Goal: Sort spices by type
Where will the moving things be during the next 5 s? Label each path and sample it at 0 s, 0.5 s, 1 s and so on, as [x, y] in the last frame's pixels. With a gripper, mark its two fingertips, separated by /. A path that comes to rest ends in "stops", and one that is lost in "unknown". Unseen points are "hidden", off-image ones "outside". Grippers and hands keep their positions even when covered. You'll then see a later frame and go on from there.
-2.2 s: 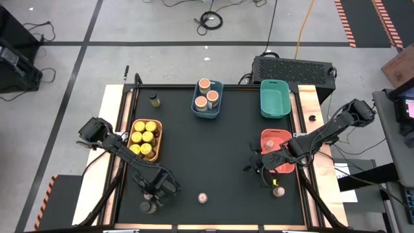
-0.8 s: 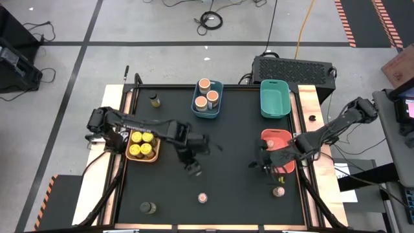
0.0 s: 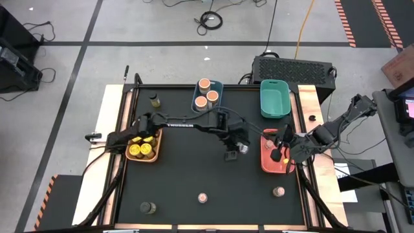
pink salt bottle: [241, 148] [254, 147] [254, 146] [248, 142] [251, 142] [252, 142] [256, 140] [261, 136] [262, 140] [261, 142] [259, 144]
left gripper: [239, 151]/[244, 144] [252, 151]/[256, 143] [252, 150]/[256, 142] [245, 145]/[250, 138] [247, 146]/[252, 138] [247, 146]/[252, 138] [245, 141]/[250, 129] [241, 135]/[248, 118] [237, 137]/[245, 121] [221, 131]/[226, 116] [234, 137]/[234, 120]
right gripper: [265, 144]/[263, 133] [265, 147]/[266, 133] [262, 155]/[263, 148] [259, 151]/[261, 135] [255, 151]/[258, 135] [252, 149]/[255, 137] [255, 145]/[259, 135] [260, 140]/[264, 131] [260, 145]/[264, 135] [259, 148]/[263, 137] [257, 150]/[260, 139]

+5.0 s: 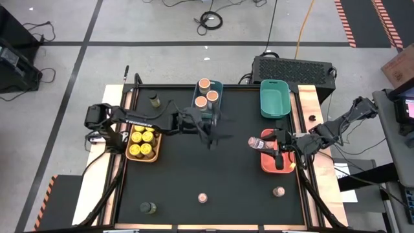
pink salt bottle: [259, 144] [258, 146] [258, 148] [254, 152] [250, 155] [248, 153] [247, 154] [246, 151] [241, 147] [255, 149] [266, 151]
left gripper: [234, 137]/[234, 120] [241, 144]/[243, 129] [248, 151]/[252, 137] [248, 157]/[252, 142] [247, 160]/[250, 146] [246, 157]/[248, 148] [245, 158]/[247, 150] [245, 155]/[246, 148] [240, 151]/[243, 143] [254, 153]/[257, 145] [265, 155]/[267, 147]
right gripper: [257, 150]/[260, 139] [257, 151]/[260, 141] [257, 153]/[259, 143] [253, 157]/[256, 148] [249, 160]/[251, 150] [248, 158]/[250, 148] [247, 160]/[250, 148] [247, 157]/[250, 144] [252, 147]/[254, 129] [261, 131]/[266, 116] [268, 119]/[276, 106]

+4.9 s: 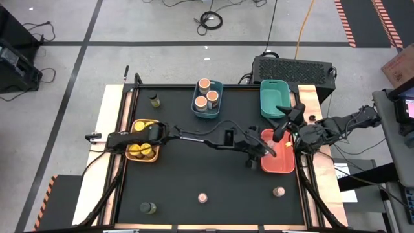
pink salt bottle: [266, 150] [266, 153] [265, 151] [265, 150] [265, 150] [266, 150] [270, 151] [276, 153] [277, 155] [273, 158] [272, 160]
left gripper: [265, 154]/[267, 146] [265, 157]/[267, 149] [263, 155]/[266, 147] [263, 154]/[266, 146] [263, 154]/[266, 146] [263, 156]/[266, 144] [254, 150]/[259, 137] [242, 142]/[249, 128] [224, 135]/[231, 121] [205, 128]/[206, 114] [195, 126]/[194, 111]
right gripper: [268, 119]/[276, 106] [270, 116]/[279, 104] [268, 126]/[275, 112] [266, 143]/[272, 132] [264, 151]/[269, 142] [264, 154]/[268, 146] [268, 155]/[272, 148] [273, 156]/[278, 149] [274, 159]/[279, 151] [270, 161]/[276, 155] [267, 163]/[274, 157]

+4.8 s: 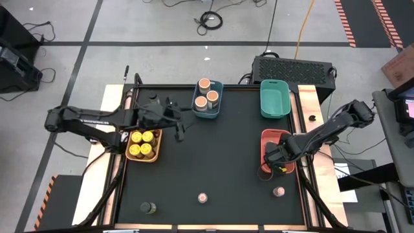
left gripper: [194, 124]/[192, 109] [197, 130]/[196, 115] [198, 131]/[197, 115] [201, 132]/[199, 116] [204, 131]/[200, 116] [204, 131]/[201, 116] [206, 138]/[204, 123] [211, 154]/[212, 140] [216, 170]/[220, 157] [220, 175]/[225, 161] [225, 177]/[230, 163]
right gripper: [268, 162]/[275, 157] [266, 163]/[274, 158] [266, 163]/[274, 158] [265, 161]/[274, 153] [265, 156]/[270, 145] [264, 152]/[264, 143] [259, 155]/[259, 146] [251, 161]/[250, 153] [243, 168]/[242, 159] [241, 170]/[239, 162] [240, 172]/[237, 164]

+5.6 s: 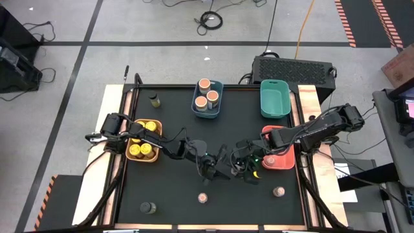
pink salt bottle: [237, 170] [237, 170] [237, 170] [237, 171] [237, 171] [237, 170] [237, 169] [229, 163] [219, 142] [214, 130] [212, 129]
left gripper: [230, 179]/[235, 166] [232, 179]/[237, 166] [234, 178]/[239, 166] [235, 178]/[240, 166] [235, 175]/[239, 167] [235, 175]/[239, 167] [235, 174]/[239, 166] [226, 167]/[230, 159] [217, 146]/[219, 138] [213, 134]/[213, 126] [210, 132]/[210, 125]
right gripper: [239, 173]/[235, 166] [239, 174]/[235, 166] [239, 174]/[235, 167] [239, 175]/[235, 167] [239, 175]/[235, 167] [240, 175]/[235, 166] [239, 174]/[234, 161] [238, 166]/[234, 152] [234, 152]/[234, 138] [226, 145]/[229, 130] [215, 142]/[221, 129]

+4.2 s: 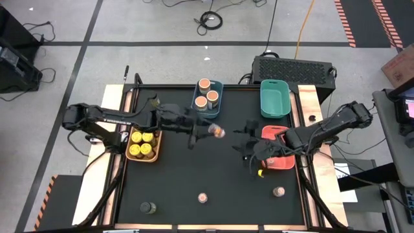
pink salt bottle: [216, 131] [213, 130] [212, 129] [212, 129] [211, 132] [231, 127] [261, 135] hidden hidden hidden hidden
left gripper: [214, 135]/[215, 127] [212, 133]/[212, 126] [210, 132]/[210, 125] [210, 133]/[210, 126] [208, 136]/[208, 124] [198, 123]/[198, 110] [196, 116]/[194, 104] [197, 118]/[194, 105] [196, 114]/[193, 100] stops
right gripper: [232, 146]/[234, 131] [221, 144]/[226, 130] [214, 140]/[220, 128] [212, 135]/[217, 128] [211, 137]/[216, 130] [231, 132]/[235, 124] [261, 140]/[262, 131] [267, 143]/[266, 135] [266, 145]/[265, 136] [266, 145]/[265, 137] [265, 146]/[264, 133]

